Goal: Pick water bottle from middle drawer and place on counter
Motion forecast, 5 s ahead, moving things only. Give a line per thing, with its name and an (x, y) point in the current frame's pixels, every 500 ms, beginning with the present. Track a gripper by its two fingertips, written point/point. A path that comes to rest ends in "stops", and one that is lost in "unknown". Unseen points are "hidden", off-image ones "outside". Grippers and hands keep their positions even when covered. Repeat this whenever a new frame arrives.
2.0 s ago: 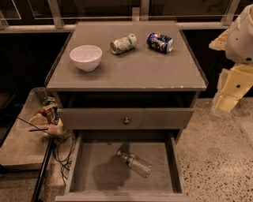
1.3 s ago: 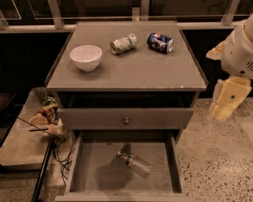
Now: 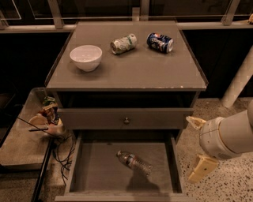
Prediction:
robot gripper with yellow fingers: (186, 118)/(190, 181) (183, 121)/(186, 183) (174, 132)/(173, 189) (165, 142)/(162, 193) (161, 146)/(155, 194) (156, 148)/(147, 193) (151, 147)/(139, 188) (151, 147)/(138, 187) (149, 146)/(136, 184) (146, 146)/(133, 183) (143, 149)/(131, 180)

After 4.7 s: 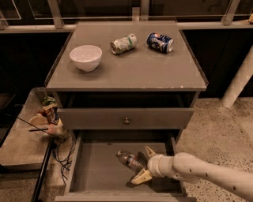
clear plastic water bottle: (136, 164) (135, 164) (134, 165) (134, 165) (132, 166) (135, 161) (137, 158) (140, 152) (141, 150) (142, 150) (145, 149)
robot gripper with yellow fingers: (145, 146)/(132, 182) (142, 151)/(131, 179) (138, 155)/(130, 176) (135, 158)/(130, 173) (134, 159)/(130, 171) (137, 155)/(133, 167) (139, 151)/(135, 164) (142, 146)/(139, 159) (143, 143)/(140, 156) (144, 143)/(140, 156) (149, 142)/(144, 156)

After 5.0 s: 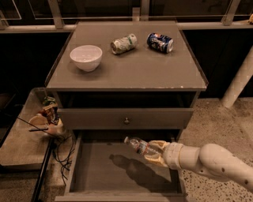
clear plastic water bottle: (145, 149) (156, 144) (170, 127) (173, 123) (170, 116) (161, 102) (149, 78) (145, 80) (144, 74) (142, 64) (141, 55)
robot gripper with yellow fingers: (149, 142)/(144, 156) (160, 137)/(155, 154) (174, 119)/(170, 137) (177, 115)/(173, 134) (173, 107)/(170, 127) (165, 93)/(162, 113) (153, 67)/(151, 89) (149, 68)/(148, 90) (148, 64)/(146, 85) (146, 54)/(143, 74) (146, 46)/(142, 63)

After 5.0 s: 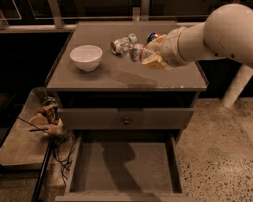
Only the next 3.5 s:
clear plastic water bottle: (141, 55) (149, 51) (153, 55) (154, 62) (155, 64) (154, 65) (154, 67) (155, 68)
robot gripper with yellow fingers: (146, 46)/(142, 63) (155, 43)/(148, 58) (158, 46)/(150, 60) (158, 53)/(151, 66) (159, 56)/(152, 68) (158, 56)/(152, 69) (164, 51)/(151, 76) (170, 45)/(150, 83)

